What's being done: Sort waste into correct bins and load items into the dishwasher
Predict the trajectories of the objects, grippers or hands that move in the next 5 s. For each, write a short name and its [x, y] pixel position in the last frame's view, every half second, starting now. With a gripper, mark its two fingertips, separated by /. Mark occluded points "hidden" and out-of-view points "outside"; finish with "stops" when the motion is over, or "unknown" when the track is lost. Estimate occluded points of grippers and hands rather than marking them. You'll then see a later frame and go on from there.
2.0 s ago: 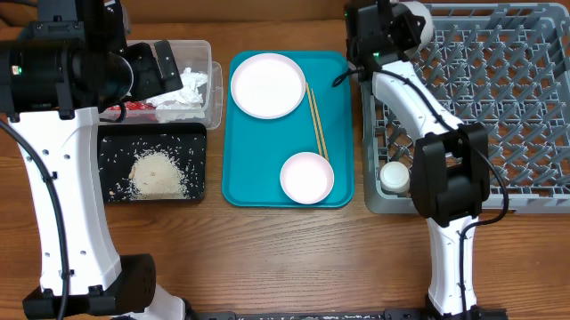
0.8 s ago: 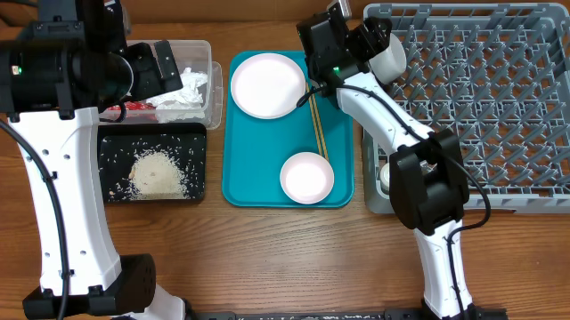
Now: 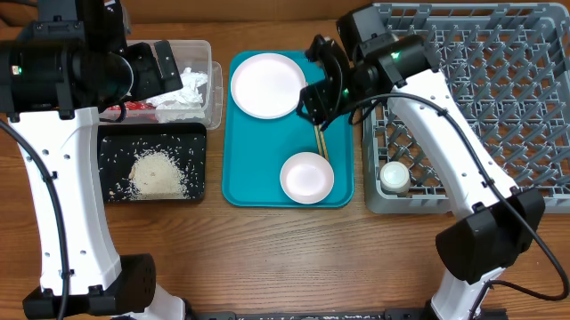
small pink bowl: [306, 178] [306, 178] [306, 178] [307, 176] [313, 151] [356, 79] [426, 41] [429, 61] [424, 76] [418, 85] [409, 93]
robot's right gripper: [301, 118]/[327, 106] [321, 147]/[348, 141] [320, 163]/[340, 158] [329, 170]/[337, 168] [334, 159]/[334, 159] [393, 76]/[393, 76] [476, 51]/[476, 51] [440, 69]/[440, 69] [445, 87]/[445, 87] [434, 90]/[434, 90] [420, 96]/[430, 95]

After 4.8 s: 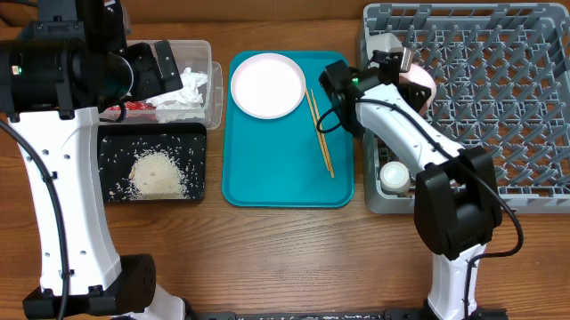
small pink bowl: [414, 88] [401, 100] [398, 106] [394, 113] [391, 120] stops
pink plate: [268, 85] [268, 85] [268, 85] [268, 85] [268, 85] [265, 90] [266, 92] [318, 55] [409, 8] [442, 25] [442, 47]
robot's right gripper: [428, 94]/[432, 94] [396, 101]/[414, 100] [367, 101]/[396, 99] [275, 56]/[302, 56] [293, 101]/[306, 106] [295, 105]/[305, 110] [300, 109]/[300, 109] [332, 52]/[332, 52] outside [506, 21]/[507, 21] [496, 45]/[496, 45]

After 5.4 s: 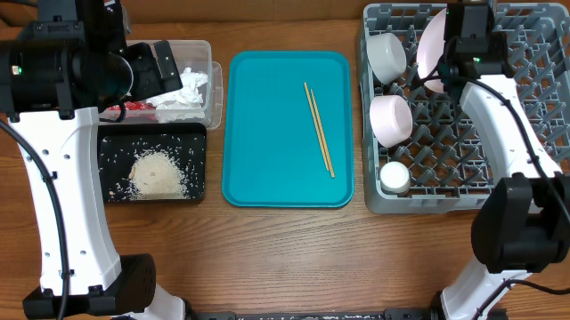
wooden chopstick: [322, 133] [322, 133] [322, 133] [322, 133] [322, 133] [322, 133] [322, 133] [324, 134] [329, 137] [334, 138] [353, 122]
robot's right gripper: [490, 47]/[491, 47] [444, 57]/[493, 53] [392, 20]/[435, 10] [318, 90]/[343, 83] [328, 119]/[347, 113] [323, 123]/[345, 117] [318, 117]/[341, 111] [318, 119]/[341, 113] [322, 129]/[343, 123] [334, 140]/[335, 139] [338, 112]/[338, 112]

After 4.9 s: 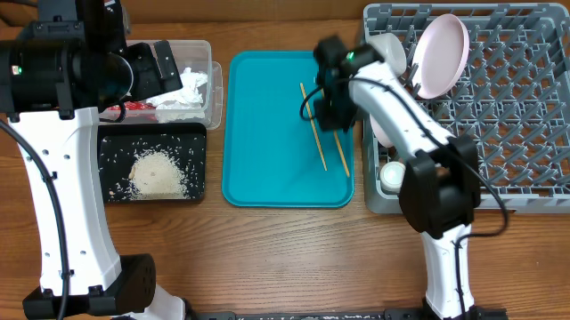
wooden chopstick: [336, 131] [422, 89] [443, 130] [437, 150] [431, 152] hidden hidden [431, 152] [431, 152] hidden hidden
wooden chopstick: [313, 126] [313, 126] [313, 126] [313, 126] [313, 126] [313, 126] [313, 126] [313, 126] [313, 126] [322, 114] [336, 95]
robot's right gripper: [336, 129]/[337, 129] [422, 85]/[422, 85] [443, 128]/[443, 128] [439, 143]/[440, 142] [435, 141]/[446, 141] [374, 88]/[392, 85] [313, 112]/[329, 107] [316, 130]/[328, 125] [314, 131]/[324, 127] [320, 134]/[321, 134] [329, 110]/[329, 110]

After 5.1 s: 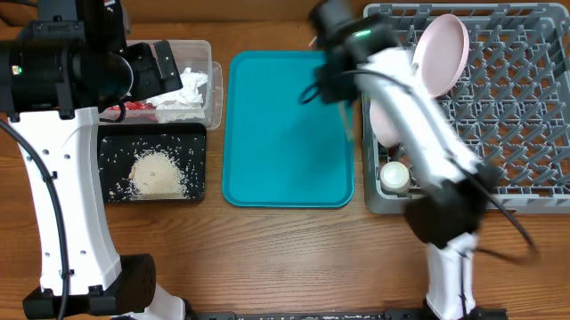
wooden chopstick: [338, 91] [409, 112] [444, 135] [435, 150] stops
robot's right gripper: [346, 88]/[347, 88] [460, 91]/[460, 91] [447, 136]/[453, 135] [439, 127]/[462, 127] [407, 80]/[465, 78] [420, 83]/[481, 85] [428, 9]/[495, 2] [425, 130]/[481, 123] [406, 181]/[453, 174] stops

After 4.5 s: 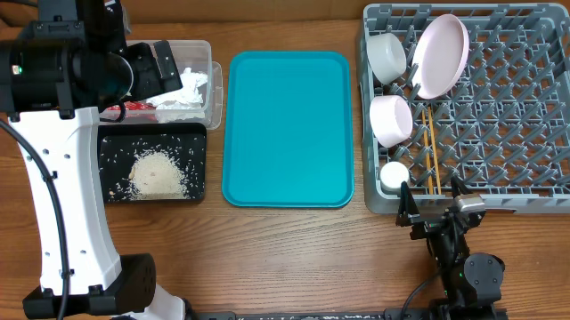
robot's left gripper: [121, 91]/[175, 72] [121, 91]/[175, 72] [119, 89]/[173, 70] [99, 60]/[159, 46] [130, 146]/[183, 140] [144, 184]/[193, 180] [148, 186]/[195, 183] [150, 190]/[196, 186] stops

